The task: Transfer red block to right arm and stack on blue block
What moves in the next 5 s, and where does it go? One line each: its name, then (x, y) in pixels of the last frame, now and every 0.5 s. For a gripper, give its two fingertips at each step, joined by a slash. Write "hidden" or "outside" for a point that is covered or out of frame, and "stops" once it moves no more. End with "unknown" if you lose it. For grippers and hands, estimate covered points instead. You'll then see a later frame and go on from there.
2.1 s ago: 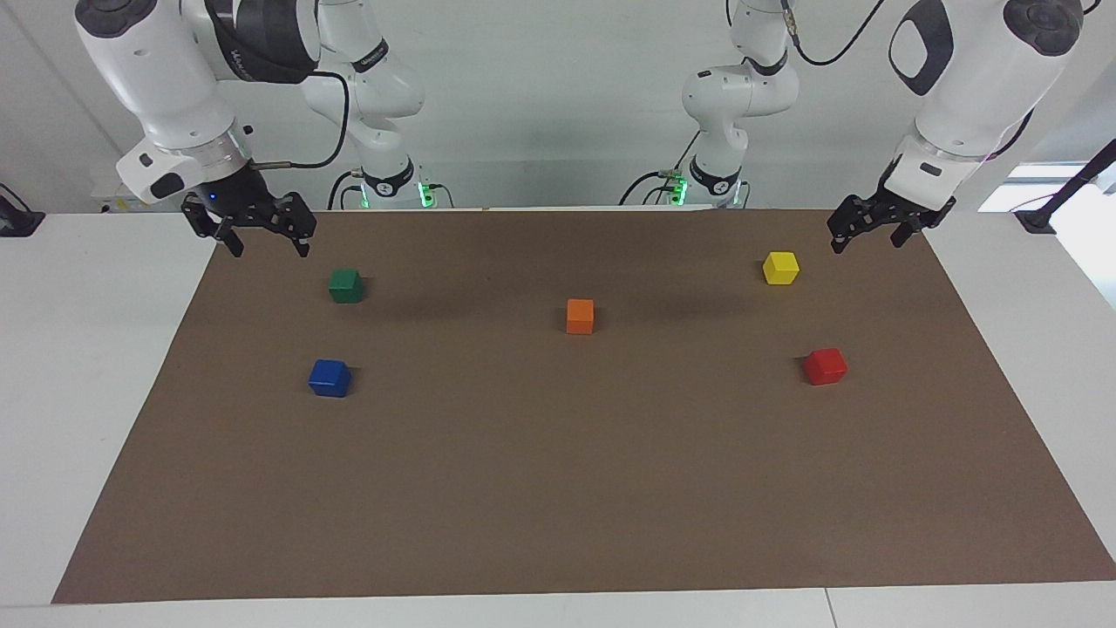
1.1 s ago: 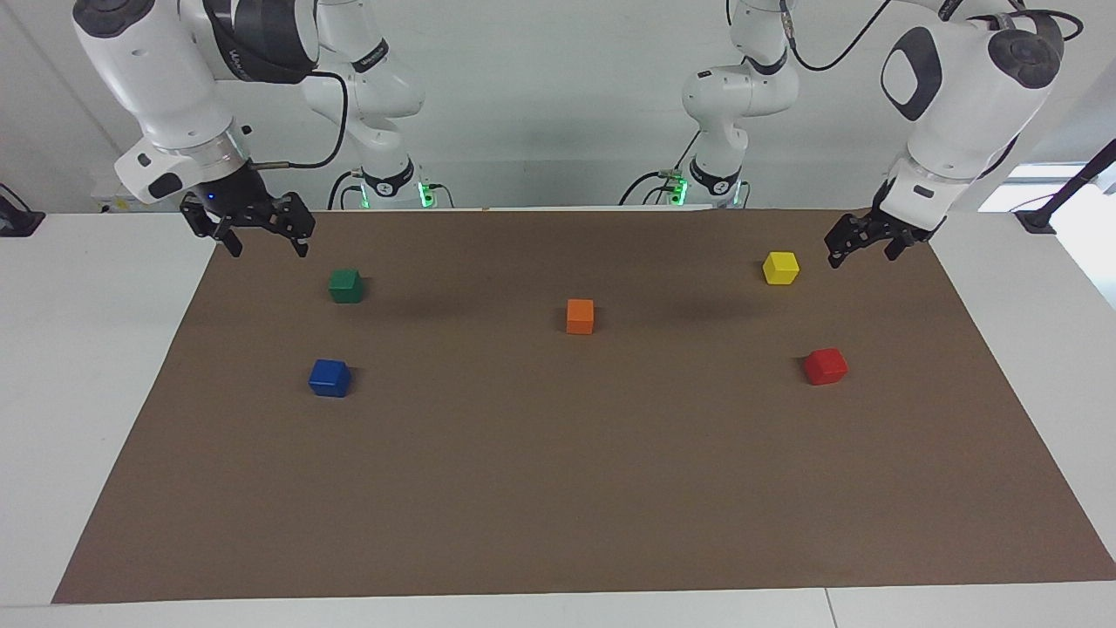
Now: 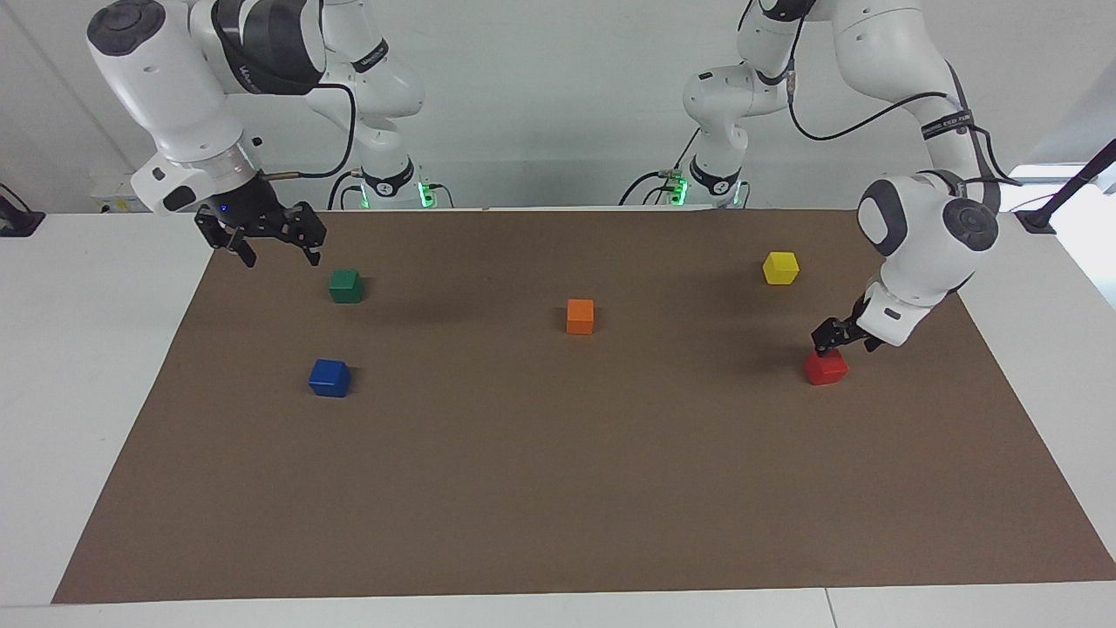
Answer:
red block: (825, 366) (825, 366) (824, 366) (821, 355) (790, 321) (740, 279) (675, 259) (616, 258) (579, 255) (555, 251) (548, 252)
robot's left gripper: (821, 354)/(867, 349) (804, 370)/(848, 364) (805, 372)/(838, 368) (802, 364)/(825, 358) (781, 320)/(796, 307) (732, 279)/(736, 260) (663, 270)/(662, 246) (605, 278)/(598, 250) (577, 274)/(569, 247) (551, 270)/(544, 244) (543, 269)/(536, 243)
robot's right gripper: (252, 260)/(312, 260) (325, 286)/(369, 271) (394, 301)/(407, 268) (449, 277)/(436, 236) (475, 277)/(451, 243) (512, 273)/(487, 239) (530, 274)/(505, 240) (558, 275)/(534, 242) (560, 277)/(537, 243) stops

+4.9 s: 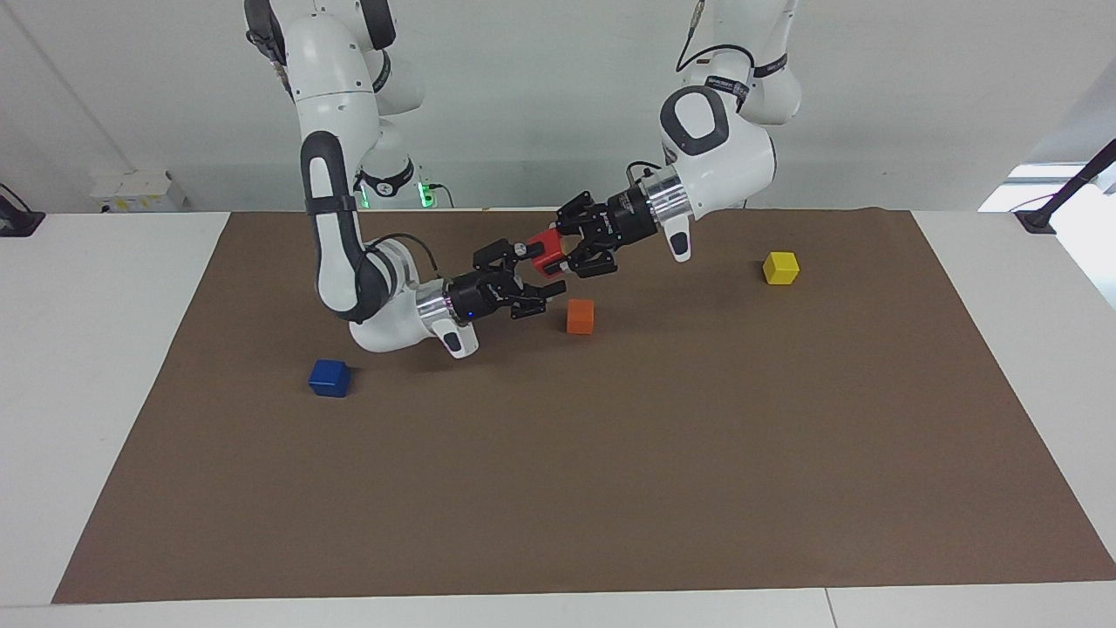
red block: (548, 251) (551, 255) (551, 255) (553, 259) (559, 268) (562, 277) (550, 295) (484, 315) (405, 317) (354, 307) (324, 326)
robot's left gripper: (543, 269)/(536, 243) (548, 274)/(540, 249) (548, 274)/(540, 249) (556, 280)/(543, 239) (575, 289)/(557, 244) (672, 312)/(648, 266) (726, 301)/(718, 264) (774, 283)/(798, 261) (789, 268)/(836, 264) (819, 263)/(876, 259) (828, 260)/(886, 256)
robot's right gripper: (565, 283)/(544, 247) (564, 277)/(551, 254) (564, 278)/(551, 254) (566, 286)/(555, 264) (566, 289)/(555, 267) (565, 293)/(555, 271) (552, 315)/(548, 293) (484, 330)/(494, 313) (386, 332)/(410, 324) (335, 317)/(363, 314) (304, 335)/(332, 336)

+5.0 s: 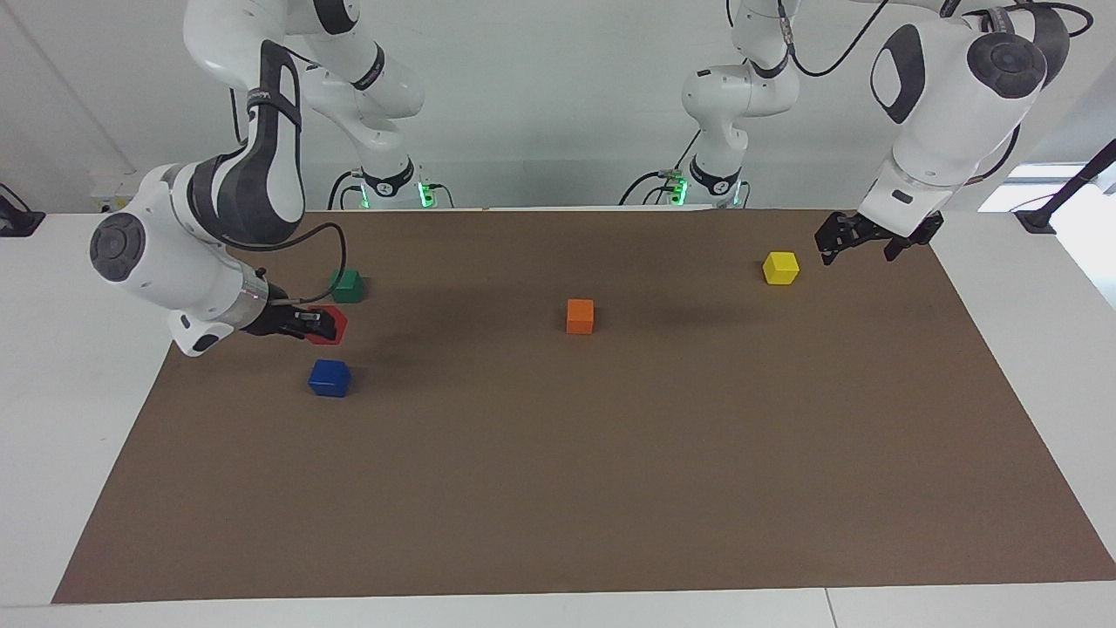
red block: (324, 324) (326, 349) (319, 358) stops
robot's right gripper: (305, 333)/(333, 334) (306, 357)/(333, 359) (298, 363)/(324, 365) (291, 368)/(318, 372) (296, 373)/(323, 376) (300, 372)/(328, 376) (300, 373)/(327, 377) (289, 372)/(334, 377) (279, 365)/(328, 370) (235, 312)/(293, 314) (215, 243)/(277, 244)

